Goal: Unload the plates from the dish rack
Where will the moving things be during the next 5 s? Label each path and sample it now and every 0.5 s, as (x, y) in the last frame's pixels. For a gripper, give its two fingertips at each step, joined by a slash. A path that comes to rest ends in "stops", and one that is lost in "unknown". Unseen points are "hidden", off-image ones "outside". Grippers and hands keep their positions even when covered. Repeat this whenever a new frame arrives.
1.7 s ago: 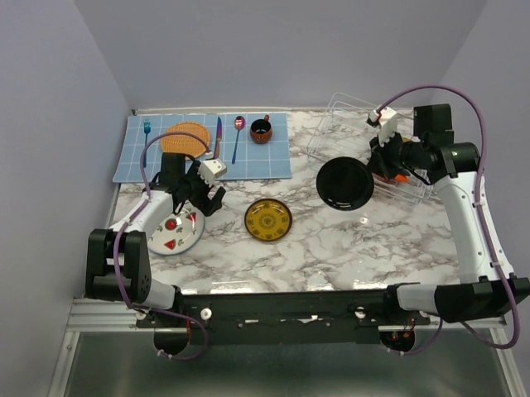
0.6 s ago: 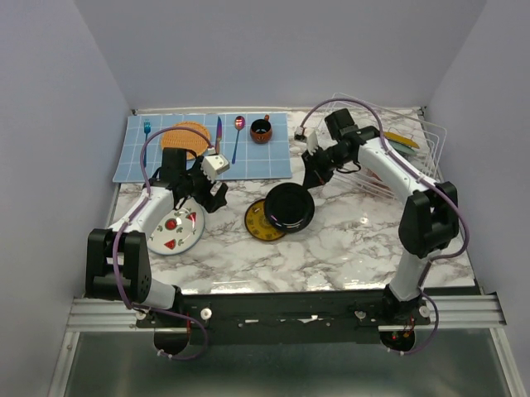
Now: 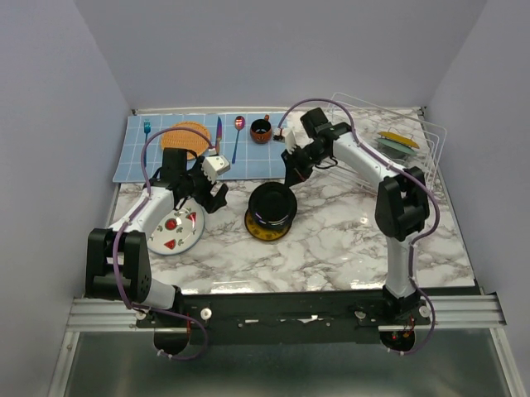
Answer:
glossy black plate: (272, 205) (270, 209) (268, 214) (268, 218) (268, 220) (268, 222) (268, 222) (268, 222) (268, 222) (265, 223) (263, 223)
robot's right gripper: (285, 186)/(285, 186) (280, 190)/(280, 190) (279, 193)/(279, 193) (277, 199)/(277, 199) (278, 198)/(278, 198) (281, 203)/(282, 202) (286, 201)/(287, 199) (301, 215)/(303, 212) (296, 217)/(298, 214) (290, 220)/(292, 216) (287, 216)/(289, 213)

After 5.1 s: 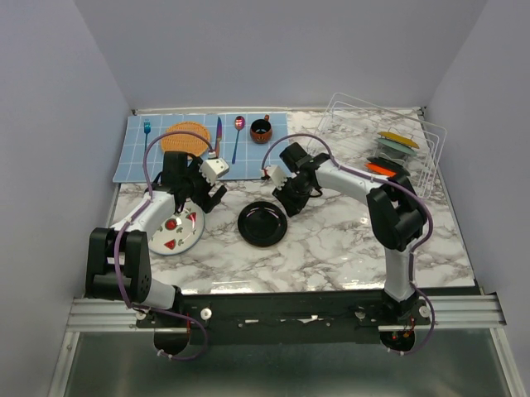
robot's left gripper: (204, 181)/(220, 200) (207, 188)/(223, 206) (222, 186)/(236, 203) (227, 191)/(241, 208) (229, 192)/(243, 210) (228, 194)/(242, 212) (227, 186)/(241, 205) stops
robot's right gripper: (288, 216)/(290, 212) (291, 210)/(293, 206) (296, 196)/(305, 182) (310, 173)/(322, 158) (323, 167)/(336, 153) (347, 157)/(363, 145) (370, 174)/(382, 163) (384, 178)/(393, 170) (387, 177)/(393, 172) (389, 175)/(392, 173) (395, 174)/(395, 174)

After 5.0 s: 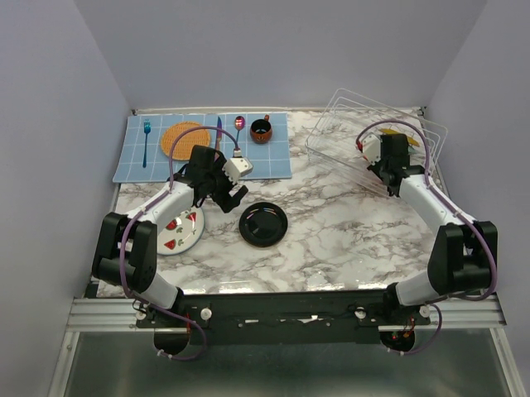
robot's right gripper: (395, 174)/(395, 174) (398, 168)/(398, 168) (389, 177)/(393, 173) (385, 176)/(390, 172) (386, 173)/(391, 170) (387, 172)/(392, 168) (388, 173)/(392, 169) (387, 171)/(391, 167) (388, 167)/(392, 163) (394, 164)/(395, 163) (396, 163)/(396, 162)

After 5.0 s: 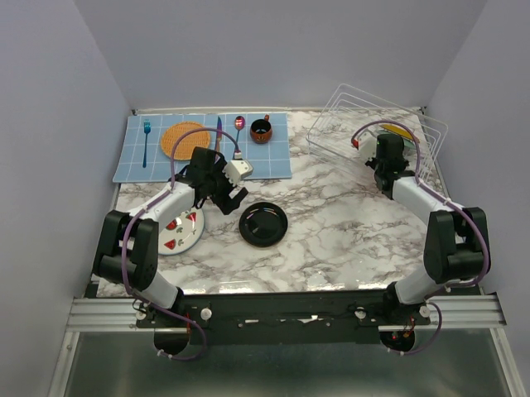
orange plate: hidden hidden (382, 155) (373, 146) (332, 179) (294, 205) (276, 206) (271, 210) (268, 208) stops
robot's left gripper: (225, 186)/(239, 206) (225, 187)/(239, 206) (225, 187)/(239, 206) (225, 187)/(239, 206) (230, 180)/(243, 200) (236, 180)/(247, 201) (234, 182)/(244, 202) (232, 180)/(238, 197) (239, 189)/(244, 205) (251, 197)/(254, 208) (254, 200)/(255, 203)
robot's right gripper: (396, 163)/(396, 162) (401, 161)/(401, 161) (408, 150)/(408, 150) (398, 144)/(398, 144) (343, 185)/(343, 185) (311, 194)/(311, 194) (293, 196)/(293, 196) (290, 202)/(290, 202) (286, 201)/(286, 201) stops

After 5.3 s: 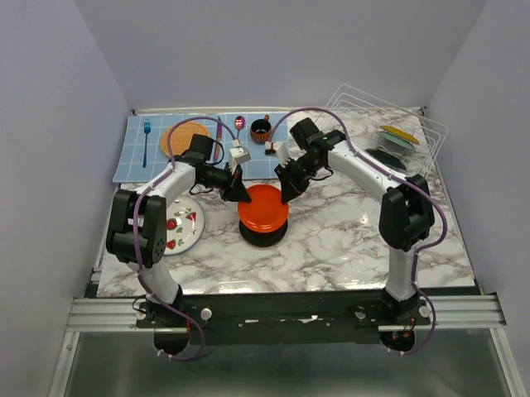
orange plate: (263, 208) (265, 208) (265, 207) (265, 210) (265, 211) (264, 208) (261, 216) (262, 218) stops
robot's left gripper: (252, 200)/(252, 200) (254, 199)/(254, 199) (255, 196)/(255, 196) (254, 201)/(254, 201) (254, 202)/(254, 202) (254, 198)/(254, 198) (252, 205)/(252, 205) (255, 202)/(255, 202) (255, 205)/(255, 205) (257, 207)/(257, 207) (252, 210)/(254, 212)
robot's right gripper: (283, 201)/(283, 201) (285, 203)/(286, 201) (287, 200)/(290, 195) (285, 205)/(294, 192) (283, 210)/(289, 197) (294, 200)/(304, 184) (298, 207)/(308, 191) (298, 210)/(308, 194) stops

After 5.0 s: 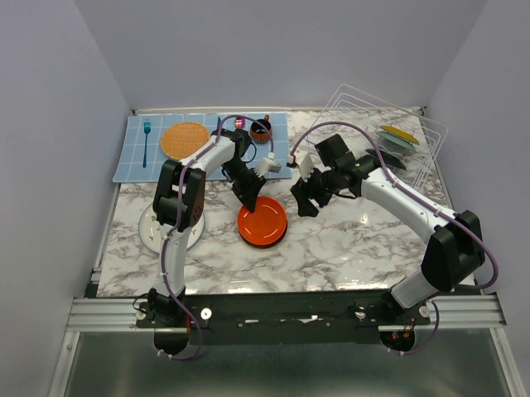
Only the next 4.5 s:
robot's left gripper: (252, 210)/(254, 212) (253, 209)/(255, 211) (252, 208)/(255, 213) (250, 206)/(253, 212) (248, 205)/(252, 211) (248, 206)/(252, 214) (246, 202)/(252, 213) (245, 198)/(251, 209) (242, 196)/(248, 208) (242, 179)/(250, 193)
robot's right gripper: (299, 214)/(308, 198) (299, 215)/(308, 200) (299, 217)/(308, 202) (299, 217)/(308, 202) (299, 217)/(308, 202) (299, 218)/(308, 203) (299, 218)/(308, 203) (299, 218)/(308, 203) (300, 217)/(310, 201) (332, 180)/(347, 164)

